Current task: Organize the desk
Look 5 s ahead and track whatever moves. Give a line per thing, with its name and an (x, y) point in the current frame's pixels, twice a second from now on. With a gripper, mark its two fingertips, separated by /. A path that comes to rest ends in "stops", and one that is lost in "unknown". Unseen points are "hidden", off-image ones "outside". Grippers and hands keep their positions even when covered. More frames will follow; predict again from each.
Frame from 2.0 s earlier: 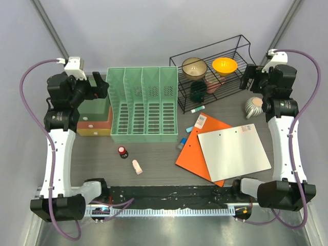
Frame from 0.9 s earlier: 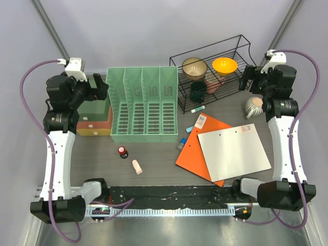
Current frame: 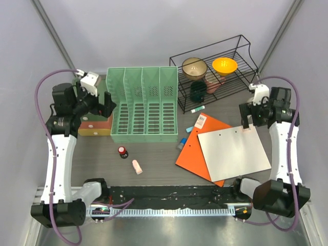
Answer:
white folder: (234, 152) (234, 152) (234, 152) (234, 152) (234, 152) (232, 154) (228, 157) (228, 157) (232, 148) (234, 139) (237, 125)
robot's left gripper: (98, 96)/(116, 104) (112, 103)/(126, 115) (113, 105)/(127, 117) (112, 106)/(126, 118) (111, 105)/(126, 118) (111, 106)/(126, 118) (111, 105)/(126, 118) (111, 106)/(126, 118) (111, 105)/(126, 117) stops
robot's right gripper: (243, 123)/(263, 118) (255, 141)/(270, 141) (252, 144)/(265, 144) (254, 143)/(266, 143) (252, 143)/(261, 142) (249, 145)/(255, 143) (248, 146)/(250, 145) (252, 143)/(252, 143) (257, 136)/(257, 136) (260, 126)/(260, 126) (264, 110)/(264, 110)

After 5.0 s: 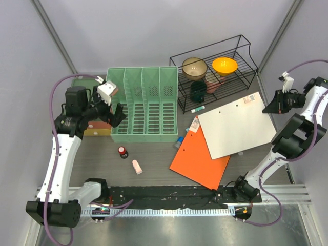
white folder: (237, 125) (236, 118) (237, 115) (246, 106) (239, 105) (231, 105) (222, 106) (215, 112) (213, 115) (209, 117) (196, 110)
robot's left gripper: (112, 103)/(126, 115) (116, 101)/(130, 113) (121, 96)/(134, 109) (135, 91)/(145, 106) (157, 94)/(164, 111) (177, 94)/(181, 110) (184, 91)/(186, 108) (189, 94)/(188, 111) (192, 107)/(190, 114) (192, 114)/(191, 118) (181, 105)/(181, 109)
robot's right gripper: (264, 111)/(264, 111) (257, 98)/(258, 98) (253, 94)/(253, 93) (246, 88)/(246, 88) (243, 92)/(243, 92) (235, 89)/(236, 89) (225, 89)/(225, 89) (217, 95)/(217, 95) (215, 97)/(215, 96) (215, 95)/(216, 95) (213, 101)/(219, 88)

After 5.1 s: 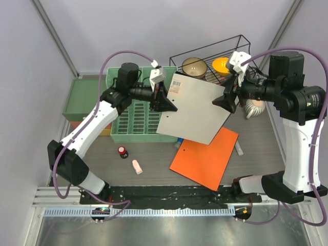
white folder: (195, 109) (164, 88) (135, 86) (119, 91) (120, 96) (122, 91) (126, 91) (129, 91) (123, 90) (126, 88) (126, 88)
robot's left gripper: (177, 105)/(177, 108) (148, 89)/(151, 92) (121, 91)/(125, 92) (105, 97)/(110, 98) (109, 102)/(114, 103) (112, 96)/(116, 96) (124, 98)/(128, 99) (122, 98)/(127, 99) (116, 99)/(120, 99) (119, 98)/(124, 98) (120, 98)/(124, 98)
robot's right gripper: (213, 101)/(220, 85) (216, 101)/(229, 85) (217, 104)/(231, 90) (215, 105)/(230, 92) (214, 105)/(228, 93) (213, 106)/(227, 94) (211, 108)/(224, 97) (211, 110)/(223, 99) (210, 112)/(222, 101) (210, 113)/(223, 103) (210, 115)/(223, 105)

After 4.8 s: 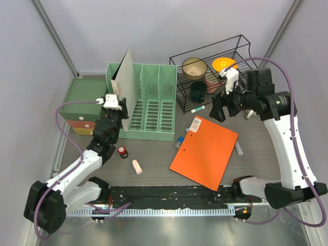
white folder: (126, 88) (125, 88) (125, 89) (124, 89) (126, 87) (129, 87) (131, 90) (131, 95) (131, 95) (132, 95) (136, 97)
robot's left gripper: (120, 97)/(124, 97) (119, 97)/(124, 97) (119, 102)/(124, 102) (118, 100)/(122, 100) (120, 93)/(125, 94) (124, 97)/(128, 97) (124, 104)/(128, 104) (121, 104)/(130, 105) (112, 102)/(128, 103) (93, 89)/(117, 89) (121, 103)/(138, 118)
robot's right gripper: (210, 114)/(223, 104) (210, 116)/(223, 106) (210, 116)/(222, 106) (209, 117)/(221, 107) (209, 118)/(221, 108) (208, 119)/(221, 109) (208, 120)/(220, 110) (208, 121)/(220, 111) (208, 122)/(220, 113) (212, 128)/(225, 119) (216, 132)/(228, 123)

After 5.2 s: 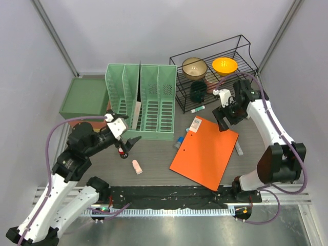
orange folder: (205, 152) (205, 152) (205, 152) (205, 152) (205, 152) (205, 152) (205, 153) (204, 153) (202, 154) (204, 150) (205, 143)
robot's left gripper: (129, 117)/(142, 135) (136, 128)/(143, 148) (136, 130)/(143, 151) (137, 131)/(142, 152) (137, 132)/(142, 154) (137, 133)/(142, 154) (136, 133)/(141, 154) (134, 131)/(140, 151) (134, 131)/(140, 151) (134, 130)/(141, 150) (137, 124)/(144, 143)
robot's right gripper: (221, 130)/(233, 122) (226, 128)/(234, 122) (228, 131)/(234, 125) (226, 134)/(232, 128) (225, 134)/(228, 130) (224, 131)/(227, 127) (224, 134)/(227, 131) (226, 134)/(227, 131) (225, 133)/(225, 133) (228, 125)/(228, 125) (227, 117)/(227, 117)

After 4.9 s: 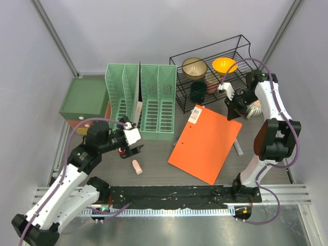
orange folder: (206, 144) (205, 137) (204, 135) (207, 135) (207, 136) (206, 137) (205, 139) (204, 143) (201, 145) (195, 127) (192, 111)
blue and grey stamp: (177, 141) hidden hidden hidden hidden hidden hidden hidden hidden hidden (199, 148)
robot's left gripper: (136, 125)/(144, 144) (143, 108)/(152, 127) (149, 100)/(159, 117) (156, 100)/(164, 119) (173, 106)/(174, 123) (184, 108)/(183, 123) (189, 119)/(187, 128) (192, 128)/(191, 131) (190, 130)/(189, 133) (180, 116)/(179, 120) (169, 92)/(171, 96)
robot's right gripper: (228, 119)/(228, 119) (224, 109)/(224, 109) (221, 109)/(222, 108) (225, 114)/(225, 114) (225, 121)/(225, 121) (224, 125)/(224, 125) (223, 127)/(223, 127) (224, 127)/(224, 127) (225, 129)/(226, 126) (232, 122)/(238, 112) (234, 110)/(242, 102)

